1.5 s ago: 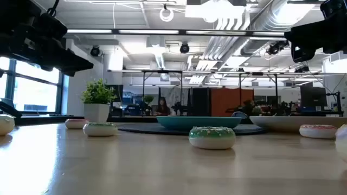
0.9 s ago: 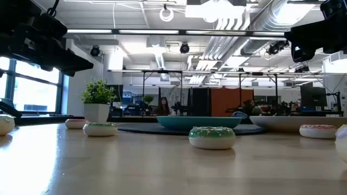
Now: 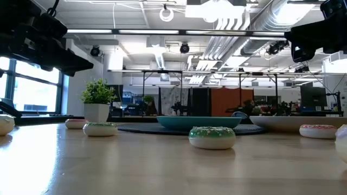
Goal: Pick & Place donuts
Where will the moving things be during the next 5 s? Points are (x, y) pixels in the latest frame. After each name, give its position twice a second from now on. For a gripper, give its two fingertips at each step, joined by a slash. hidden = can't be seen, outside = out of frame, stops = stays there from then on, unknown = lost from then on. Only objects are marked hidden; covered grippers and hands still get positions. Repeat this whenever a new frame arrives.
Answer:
pink frosted donut: (76, 124) (76, 124) (76, 124) (76, 124) (76, 124) (77, 124) (81, 124) (149, 86) (187, 110) hidden hidden
robot's left gripper: (91, 67)/(87, 64) (92, 66)/(88, 63) (88, 64)/(83, 59) (85, 46)/(84, 40) (75, 94)/(76, 91) (73, 117)/(74, 117) (81, 124)/(81, 124) (146, 82)/(146, 82) (183, 98)/(185, 98) (173, 90)/(177, 91) (118, 77)/(117, 75)
robot's right gripper: (291, 33)/(285, 36) (291, 33)/(285, 36) (288, 35)/(283, 36) (296, 25)/(290, 28) (300, 14)/(293, 18) (282, 19)/(279, 22) (280, 21)/(277, 24) (278, 19)/(276, 22) (279, 17)/(276, 21) (279, 16)/(277, 20) (277, 21)/(275, 25)

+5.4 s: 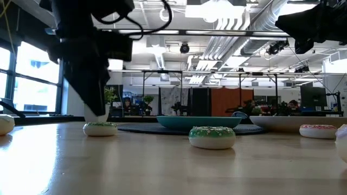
green sprinkled donut: (100, 129) (100, 129) (126, 120) (144, 119) (161, 118) (178, 117) stops
pink sprinkled donut: (318, 132) (318, 132) (318, 132) (318, 132) (318, 132) (318, 132) (318, 132) (318, 132) (318, 132) (319, 129) (247, 98)
robot's left gripper: (103, 113)/(101, 114) (104, 124)/(103, 125) (131, 114)/(131, 114) (175, 94)/(175, 94) (171, 111)/(172, 111) (175, 102)/(180, 100) (189, 86)/(193, 81) (191, 84)/(195, 80) (192, 84)/(196, 79) (191, 84)/(196, 79) (186, 69)/(190, 64)
robot's right gripper: (278, 20)/(275, 24) (277, 20)/(275, 24) (277, 21)/(275, 24) (276, 21)/(274, 25) (277, 29)/(275, 31) (279, 20)/(275, 23) (289, 74)/(282, 76) (326, 115)/(312, 114) (310, 120)/(293, 116) (322, 138)/(307, 134) (238, 100)/(237, 99)

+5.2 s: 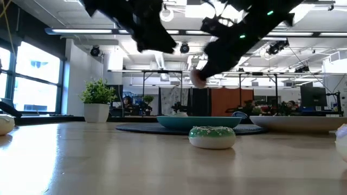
pink sprinkled donut: (198, 79) (199, 107) (198, 111) (196, 101) (197, 99) (196, 100) hidden hidden hidden hidden hidden
green sprinkled donut: (212, 138) (212, 138) (212, 138) (212, 138) (212, 138) (212, 138) (212, 138) (212, 138) (211, 124) (210, 91) (218, 101)
robot's left gripper: (172, 50)/(175, 45) (159, 44)/(162, 40) (160, 43)/(163, 39) (170, 73)/(175, 71) (180, 96)/(185, 95) (176, 102)/(180, 103) (182, 76)/(185, 73) (166, 35)/(166, 26) (165, 31)/(164, 20) (160, 29)/(158, 18) (161, 29)/(161, 17)
robot's right gripper: (197, 80)/(197, 80) (203, 127)/(204, 127) (207, 120)/(209, 119) (188, 95)/(192, 95) (196, 100)/(196, 100) (200, 102)/(200, 100) (211, 90)/(208, 93) (210, 75)/(204, 86) (205, 140)/(201, 143) (204, 95)/(204, 96) (221, 95)/(221, 95)

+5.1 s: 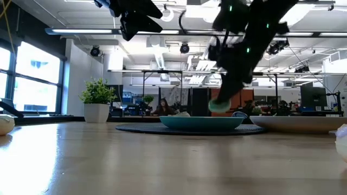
robot's left gripper: (161, 29)/(162, 17) (161, 29)/(161, 17) (161, 29)/(161, 17) (161, 29)/(161, 17) (161, 29)/(161, 17) (161, 30)/(162, 18) (161, 30)/(162, 19) (159, 33)/(160, 21) (159, 35)/(160, 24) (159, 25)/(159, 14) (160, 27)/(160, 16)
robot's right gripper: (218, 106)/(218, 106) (221, 119)/(222, 118) (235, 92)/(234, 92) outside outside outside (210, 63)/(211, 63) (212, 113)/(213, 112) (210, 97)/(211, 97) (278, 49)/(268, 61) outside/(339, 108)

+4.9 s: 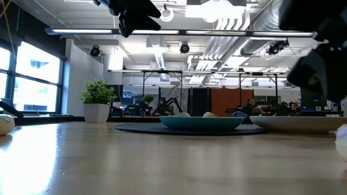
purple frosted donut: (345, 144) (346, 144) (346, 141) (324, 131) (301, 121) (286, 113) (283, 115) (285, 119) stops
robot's left gripper: (160, 27)/(160, 16) (159, 28)/(160, 17) (159, 28)/(160, 17) (164, 25)/(165, 13) (164, 24)/(165, 13) (164, 24)/(165, 13) (164, 22)/(164, 9) (164, 22)/(164, 9) (110, 47)/(103, 35) (29, 78)/(20, 73) outside
robot's right gripper: outside/(335, 99) outside outside (295, 82)/(294, 83) (282, 102)/(282, 102) (283, 114)/(286, 113) (283, 109)/(286, 108) (263, 78)/(266, 78) (212, 30)/(209, 39) (205, 49)/(202, 54) (204, 47)/(201, 51)

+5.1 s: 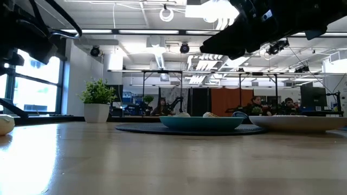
white frosted donut: (3, 125) (2, 121) (3, 125) (1, 122) (58, 86) (130, 41) (189, 5) (191, 1) (194, 1) (199, 2) (199, 5)
robot's left gripper: outside outside outside outside (43, 81)/(40, 81) (173, 8)/(171, 4) outside outside outside outside outside
robot's right gripper: (204, 46)/(200, 50) (203, 44)/(200, 48) (203, 44)/(200, 48) (202, 42)/(199, 47) (218, 30)/(208, 26) (222, 1)/outside outside outside outside outside outside

